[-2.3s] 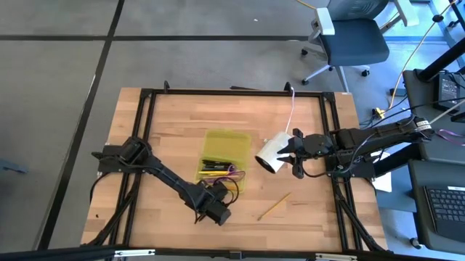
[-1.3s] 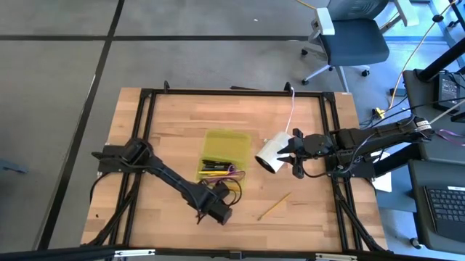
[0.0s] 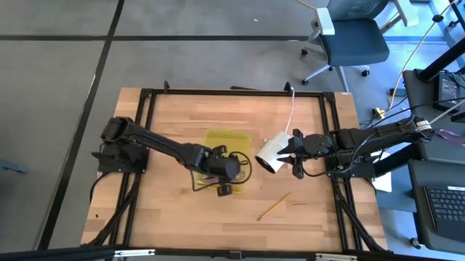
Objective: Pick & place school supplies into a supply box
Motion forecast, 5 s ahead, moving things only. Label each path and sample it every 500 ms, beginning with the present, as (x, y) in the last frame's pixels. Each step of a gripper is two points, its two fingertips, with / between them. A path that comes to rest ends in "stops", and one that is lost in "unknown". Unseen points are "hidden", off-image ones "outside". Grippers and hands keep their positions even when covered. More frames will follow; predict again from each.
robot's left gripper: (233, 173)/(233, 174) (229, 172)/(229, 173) (233, 170)/(233, 172) (232, 171)/(232, 173) (232, 170)/(233, 176) (248, 181)/(248, 188) (249, 201)/(249, 208) (247, 210)/(247, 218) (248, 205)/(249, 213) stops
robot's right gripper: (277, 159)/(277, 154) (277, 159)/(277, 154) (277, 159)/(277, 154) (277, 159)/(277, 154) (277, 162)/(277, 157) (285, 177)/(283, 171) (292, 193)/(290, 187) (279, 217)/(277, 211) (271, 224)/(268, 218) (266, 225)/(264, 219) (263, 220)/(261, 214)

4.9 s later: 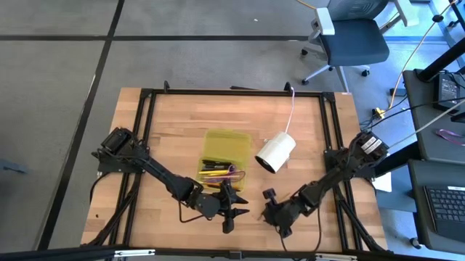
robot's left gripper: (248, 203)/(249, 210) (248, 202)/(249, 209) (248, 202)/(249, 209) (248, 202)/(249, 209) (247, 201)/(248, 209) (247, 201)/(248, 209) (247, 201)/(248, 208) (244, 201)/(246, 208) (246, 196)/(248, 203) (248, 193)/(249, 200) (250, 184)/(252, 191)
robot's right gripper: (263, 221)/(261, 215) (262, 220)/(260, 214) (260, 223)/(258, 218) (260, 221)/(259, 217) (260, 219)/(259, 218) (259, 216)/(259, 215) (254, 216)/(254, 216) (271, 205)/(270, 203) (279, 199)/(278, 193) (301, 181)/(302, 175) (300, 179)/(303, 167)

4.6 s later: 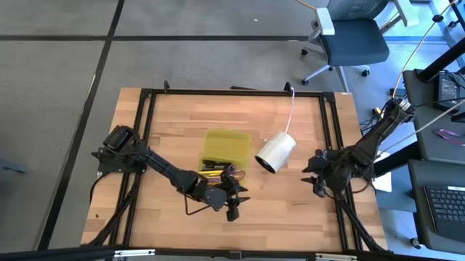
robot's left gripper: (248, 191)/(250, 198) (251, 181)/(253, 187) (254, 176)/(255, 183) (253, 183)/(254, 189) (253, 185)/(253, 191) (252, 192)/(251, 198) (250, 198)/(249, 205) (241, 203)/(240, 210) (239, 210)/(238, 217) (241, 207)/(241, 213) (244, 213)/(244, 218)
robot's right gripper: (301, 180)/(302, 172) (300, 177)/(303, 165) (295, 179)/(298, 168) (290, 178)/(292, 170) (281, 181)/(283, 176) (272, 187)/(273, 183) (261, 200)/(261, 196) (257, 213)/(258, 210) (257, 216)/(258, 212) (257, 219)/(257, 215) (257, 219)/(258, 216)

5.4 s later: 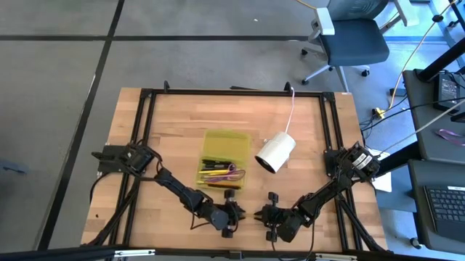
yellow wooden pencil: (252, 215) (252, 215) hidden hidden hidden (217, 178) (216, 173) stops
robot's left gripper: (243, 213)/(243, 217) (243, 215)/(243, 217) (243, 216)/(243, 217) (243, 216)/(243, 217) (238, 211)/(238, 212) (216, 182)/(216, 182) (207, 176)/(208, 177) (211, 173)/(211, 175) (212, 167)/(213, 171) (204, 147)/(204, 151) (206, 135)/(207, 139)
robot's right gripper: (257, 220)/(257, 216) (257, 220)/(257, 216) (258, 221)/(258, 217) (265, 215)/(265, 211) (272, 211)/(272, 206) (273, 208)/(273, 204) (271, 202)/(272, 198) (271, 201)/(271, 197) (274, 195)/(274, 191) (291, 160)/(291, 156) (289, 150)/(288, 146)

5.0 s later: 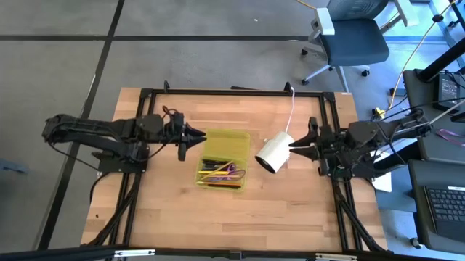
robot's left gripper: (206, 135)/(207, 139) (205, 122)/(207, 125) (208, 117)/(209, 119) (219, 118)/(219, 120) (221, 108)/(222, 111) (223, 110)/(223, 114) (224, 113)/(225, 121) (227, 122)/(227, 130) (227, 125)/(227, 132) (226, 128)/(226, 132) (226, 131)/(226, 132)
robot's right gripper: (289, 150)/(288, 146) (282, 133)/(283, 129) (286, 108)/(288, 105) (273, 112)/(275, 108) (273, 112)/(275, 108) (273, 112)/(275, 108) (273, 114)/(275, 110) (274, 115)/(276, 112) stops

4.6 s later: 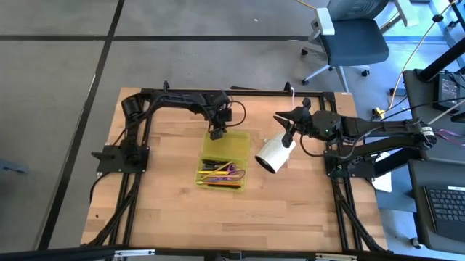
yellow translucent supply box: (224, 160) (222, 159) (222, 161) (223, 168) (226, 177) (226, 185) (225, 192) (225, 200) (225, 206) stops
black and orange pen: (224, 186) (222, 185) (221, 187) (223, 194) (227, 202) (228, 212) (225, 219) (222, 225) (221, 231) (224, 231) (217, 228)
yellow wooden pencil: (216, 170) (215, 170) (215, 172) (216, 178) (220, 186) (220, 197) (218, 203) (216, 209) (215, 214) (217, 214) (214, 211)
robot's left gripper: (226, 129)/(226, 132) (226, 131)/(226, 132) (226, 132)/(226, 132) (228, 134)/(228, 135) (228, 139)/(228, 140) (226, 149)/(226, 150) (230, 161)/(230, 162) (228, 168)/(228, 169) (229, 172)/(229, 173) stops
robot's right gripper: (273, 116)/(275, 113) (274, 117)/(276, 114) (273, 119)/(275, 116) (272, 124)/(273, 121) (271, 131)/(272, 127) (268, 140)/(268, 137) (250, 156)/(250, 153) (248, 171)/(248, 168) (244, 178)/(243, 175) (242, 178)/(241, 175) (240, 185)/(239, 182)

